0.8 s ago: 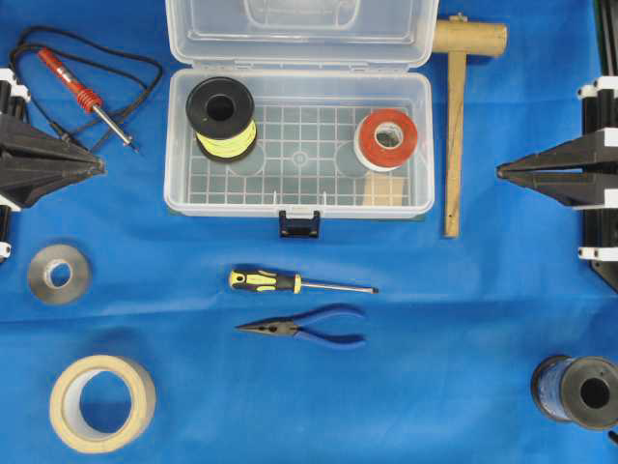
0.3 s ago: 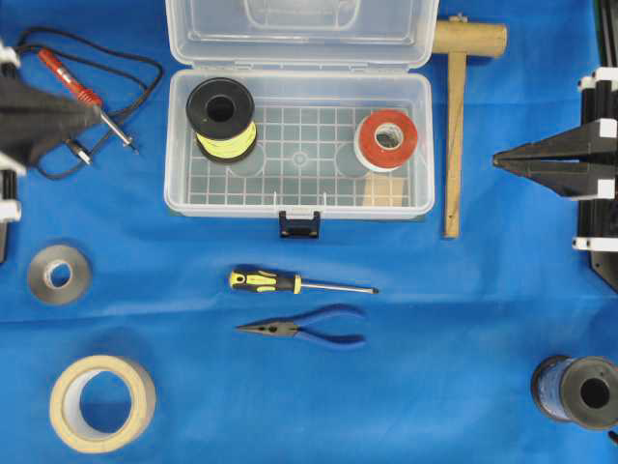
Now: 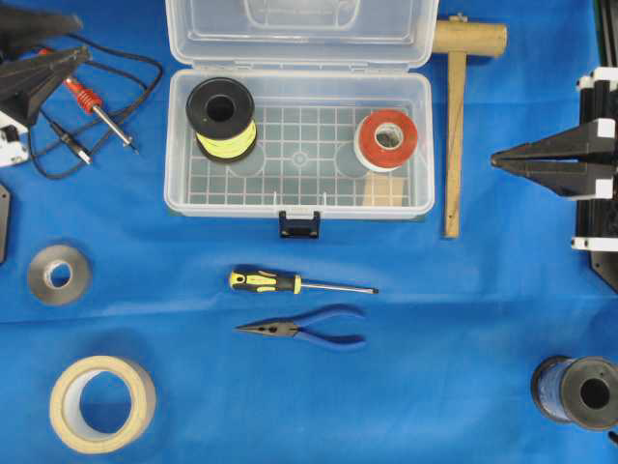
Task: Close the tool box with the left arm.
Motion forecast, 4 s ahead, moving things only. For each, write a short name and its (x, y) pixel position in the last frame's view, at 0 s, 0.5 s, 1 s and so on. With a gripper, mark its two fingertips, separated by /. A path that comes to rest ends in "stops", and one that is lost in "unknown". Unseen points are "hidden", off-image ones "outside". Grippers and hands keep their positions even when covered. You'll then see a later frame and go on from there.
clear plastic tool box lid: (301, 27) (301, 27) (301, 27) (301, 27) (302, 26) (306, 27) (304, 82) (301, 120) (300, 121)
robot's left gripper: (75, 11)/(85, 51) outside outside outside outside outside/(273, 27) (234, 131)/(241, 203) (206, 187)/(201, 266) (102, 150)/(85, 237)
robot's right gripper: (536, 134)/(536, 120) (529, 133)/(529, 119) (519, 138)/(519, 124) (511, 142)/(511, 129) (510, 141)/(510, 128) (510, 141)/(510, 128) (510, 141)/(510, 128) (511, 141)/(511, 127) (518, 138)/(517, 124)

